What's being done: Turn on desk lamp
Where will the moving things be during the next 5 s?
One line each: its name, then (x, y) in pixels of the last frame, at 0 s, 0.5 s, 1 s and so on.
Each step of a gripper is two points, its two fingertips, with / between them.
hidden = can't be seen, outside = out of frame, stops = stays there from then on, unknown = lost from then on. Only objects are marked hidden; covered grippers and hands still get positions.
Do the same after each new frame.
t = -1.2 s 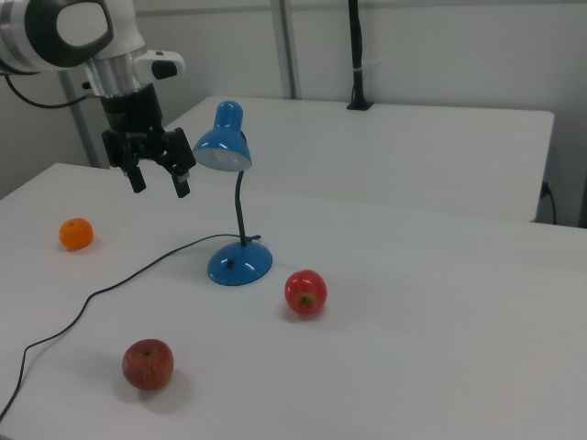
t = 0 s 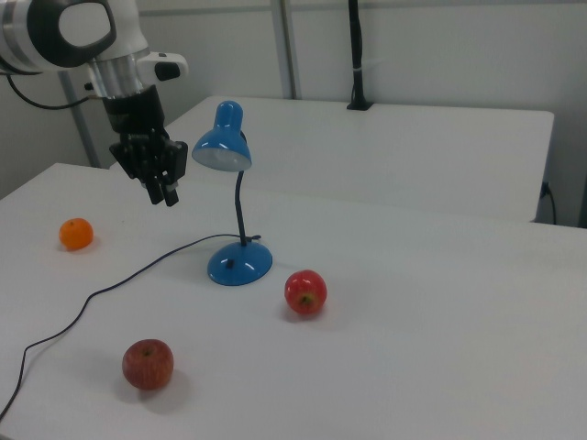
gripper: (175, 203)/(160, 201) (170, 202)/(169, 202) (189, 224)/(189, 224) (201, 259)/(201, 259) (217, 272)/(217, 272) (225, 265)/(225, 265) (229, 256)/(229, 256) (231, 257)/(231, 257) (232, 256)/(232, 256) (227, 265)/(227, 265) (202, 267)/(201, 267)

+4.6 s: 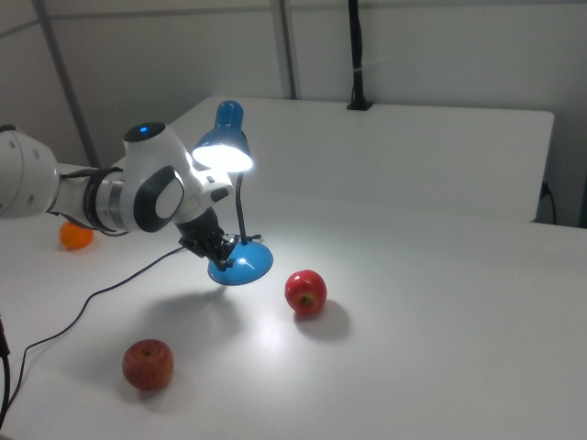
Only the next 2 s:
gripper: (225, 268)/(224, 268) (197, 263)/(197, 263) (173, 223)/(172, 223) (177, 203)/(167, 202) (182, 192)/(143, 190)

